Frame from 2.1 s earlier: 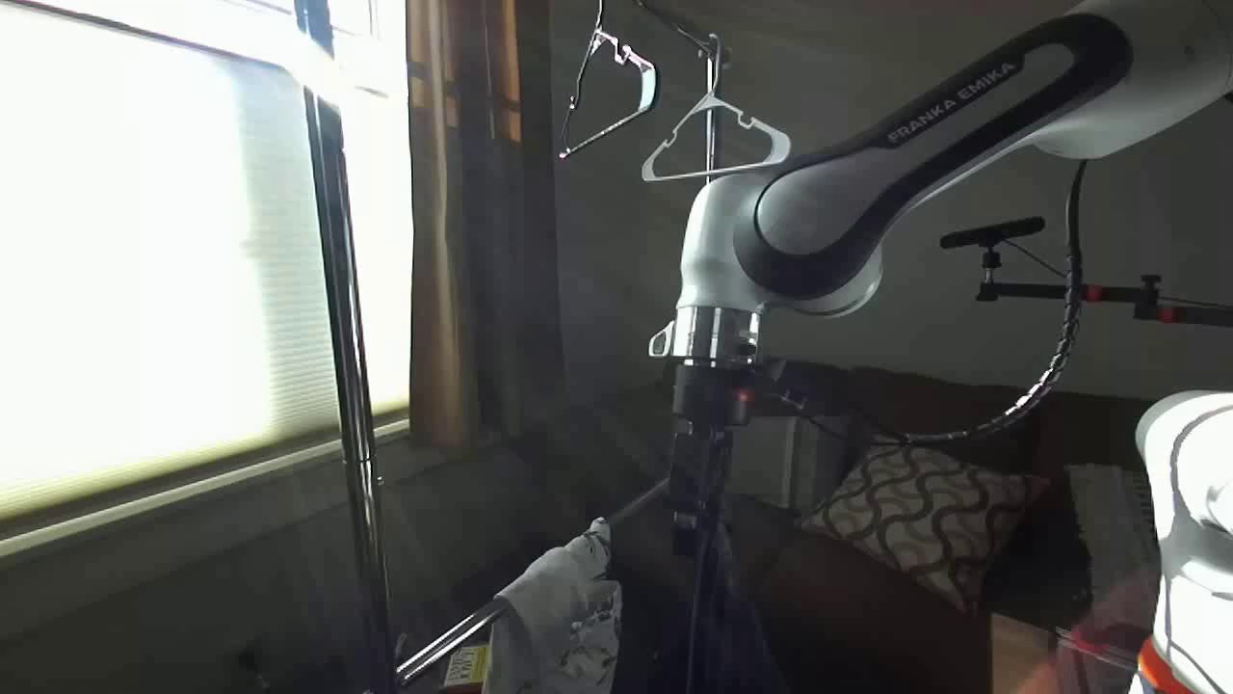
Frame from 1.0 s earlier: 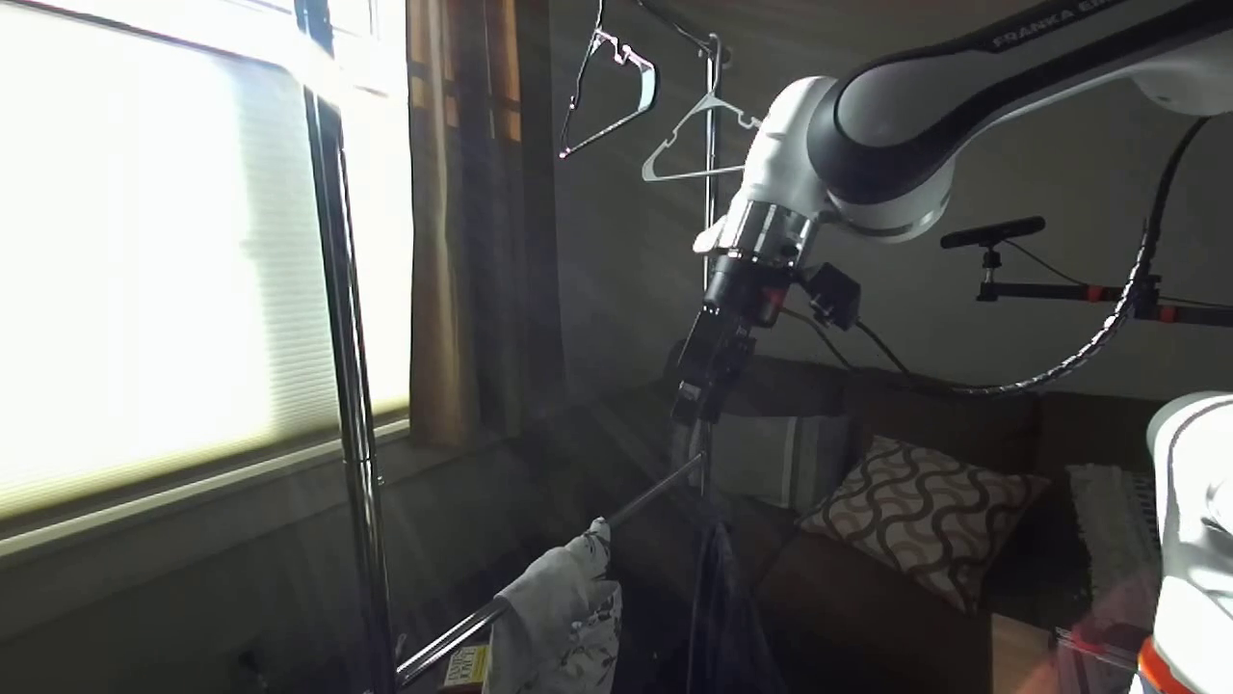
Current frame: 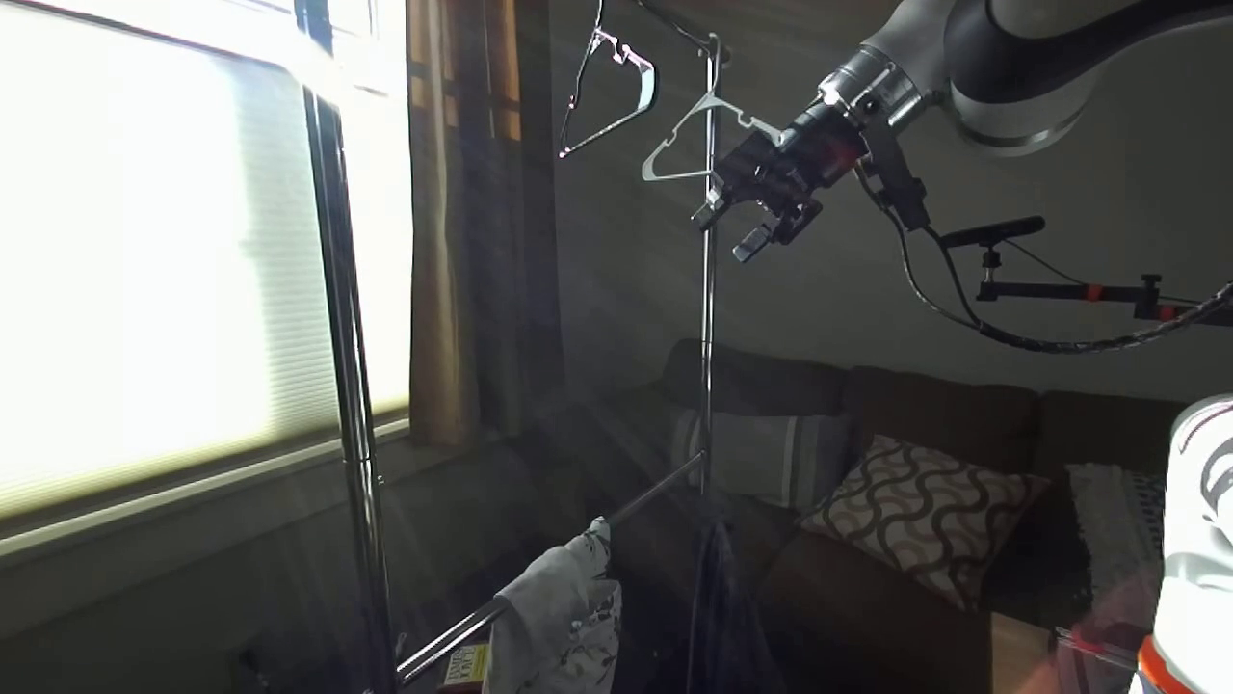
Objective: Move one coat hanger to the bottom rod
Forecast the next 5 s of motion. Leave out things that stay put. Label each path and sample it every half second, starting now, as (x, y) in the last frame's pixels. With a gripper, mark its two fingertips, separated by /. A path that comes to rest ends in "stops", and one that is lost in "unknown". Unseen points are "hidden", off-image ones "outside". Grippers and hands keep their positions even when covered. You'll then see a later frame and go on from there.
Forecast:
white coat hanger: (715, 131) (715, 131) (715, 131) (715, 131) (715, 131) (715, 131) (715, 131) (713, 130) (711, 129) (705, 117) (703, 93)
gripper: (737, 257)/(699, 230) (752, 142)/(715, 97) (771, 93)/(736, 43) (783, 71)/(743, 30) (822, 64)/(776, 51) (769, 127)/(726, 128) (776, 122)/(734, 125) (775, 132)/(742, 138) (753, 137)/(742, 139) (750, 128)/(748, 128) (749, 97)/(746, 97)

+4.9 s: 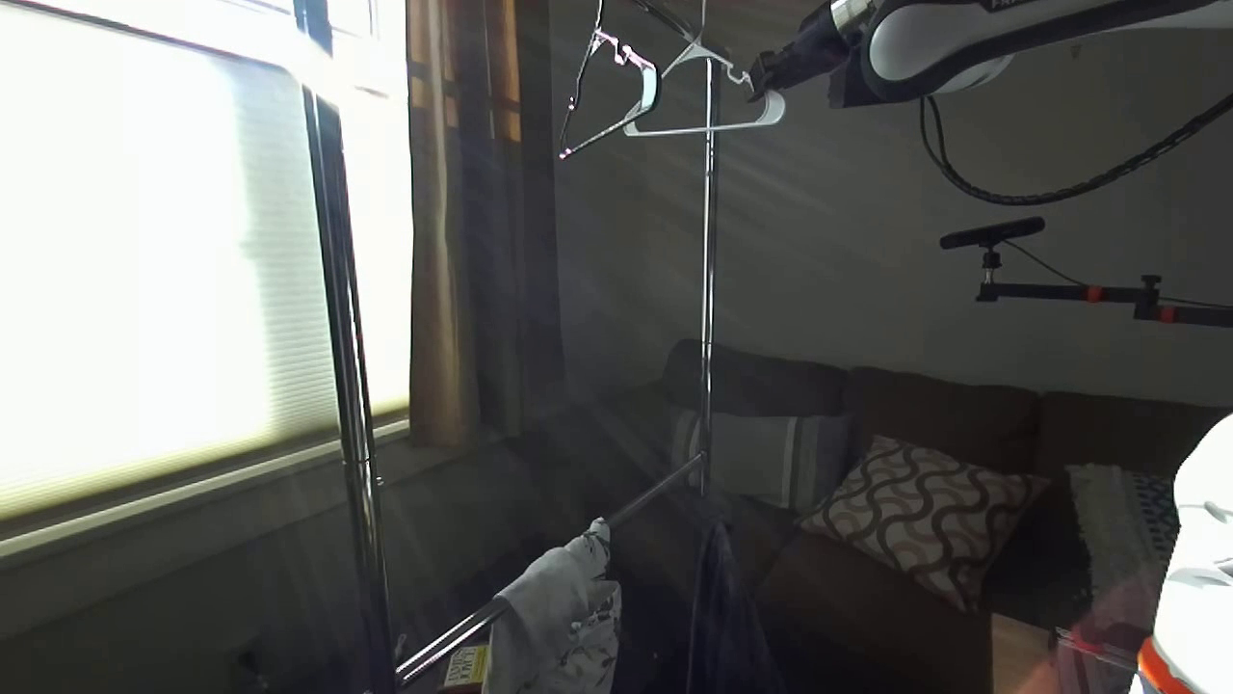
white coat hanger: (703, 89) (705, 118) (710, 92) (706, 78) (715, 114) (702, 188) (707, 297) (747, 384) (798, 424) (776, 460) (725, 500)
gripper: (749, 94)/(747, 95) (757, 136)/(754, 137) (763, 117)/(760, 117) (753, 96)/(751, 96) (763, 132)/(760, 132) (752, 205)/(750, 206) (765, 288)/(763, 289) (817, 355)/(817, 357) (863, 372)/(864, 374) (845, 390)/(847, 392) (791, 438)/(792, 439)

